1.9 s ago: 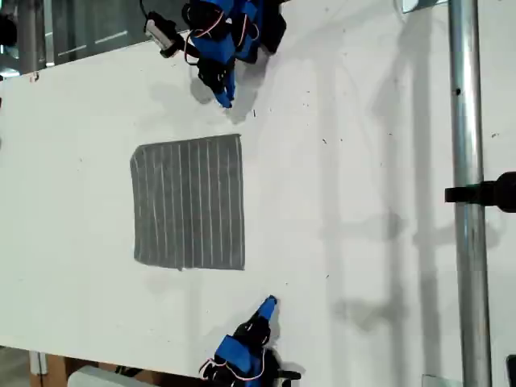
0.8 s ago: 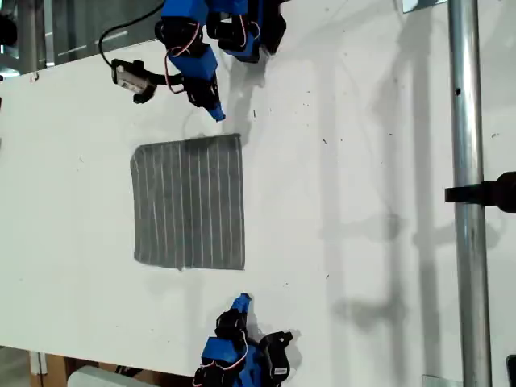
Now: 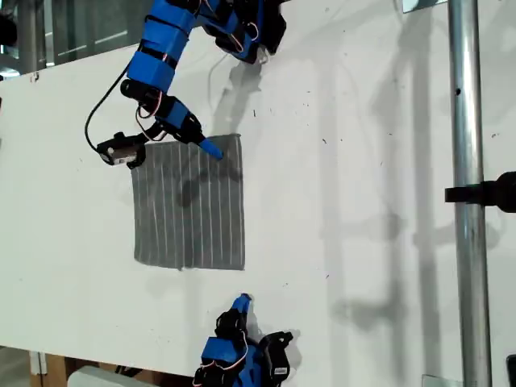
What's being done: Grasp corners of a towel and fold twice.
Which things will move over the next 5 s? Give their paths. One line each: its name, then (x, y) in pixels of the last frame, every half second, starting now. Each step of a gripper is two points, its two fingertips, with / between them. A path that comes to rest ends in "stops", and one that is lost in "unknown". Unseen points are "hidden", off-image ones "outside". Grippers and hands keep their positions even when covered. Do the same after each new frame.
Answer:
gray striped towel: (189, 203) (189, 203) (189, 203) (188, 201) (187, 201) (187, 202) (188, 202) (189, 203) (190, 205) (209, 209) (205, 210)
robot's left gripper: (246, 293)/(246, 294) (246, 293)/(246, 294) (246, 293)/(246, 294) (246, 293)/(246, 293) (236, 290)/(236, 290) (214, 266)/(203, 282) (219, 261)/(207, 278) (230, 260)/(220, 274) (231, 263)/(231, 264) (254, 275)/(253, 275) (217, 271)/(216, 271)
robot's right gripper: (201, 135)/(185, 114) (218, 141)/(203, 123) (225, 139)/(212, 124) (225, 141)/(224, 141) (227, 145)/(227, 145) (231, 147)/(231, 147) (230, 148)/(229, 148) (228, 147)/(227, 147) (227, 149)/(227, 149) (261, 151)/(261, 151) (218, 149)/(218, 149)

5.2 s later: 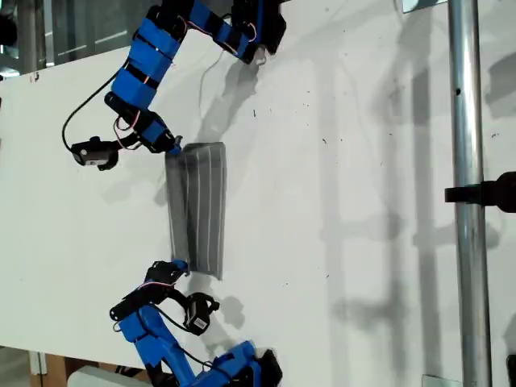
gray striped towel: (196, 209) (196, 209) (197, 209) (198, 209) (200, 208) (202, 207) (202, 207) (204, 202) (211, 188) (218, 173) (220, 170)
robot's left gripper: (190, 265)/(190, 266) (177, 263)/(177, 264) (200, 267)/(200, 267) (201, 275)/(195, 294) (189, 293)/(187, 317) (225, 292)/(225, 293) (243, 289)/(243, 289) (245, 289)/(245, 289) (246, 290)/(246, 290) stops
robot's right gripper: (181, 145)/(181, 145) (175, 144)/(174, 144) (208, 148)/(208, 148) (208, 137)/(198, 116) (194, 113)/(190, 86) (211, 111)/(217, 82) (217, 130)/(222, 103) (206, 152)/(212, 128) (209, 140)/(209, 139) (215, 103)/(215, 102) (200, 158)/(201, 158)

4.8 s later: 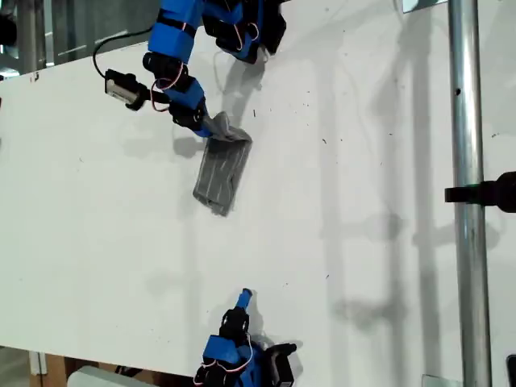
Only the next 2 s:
gray striped towel: (222, 164) (217, 179) stops
robot's left gripper: (249, 289)/(249, 289) (249, 289)/(249, 289) (249, 290)/(249, 290) (258, 294)/(257, 297) (260, 295)/(257, 297)
robot's right gripper: (205, 132)/(205, 131) (191, 190)/(194, 176) (177, 157)/(179, 152) (217, 103)/(217, 103) (226, 99)/(227, 97)

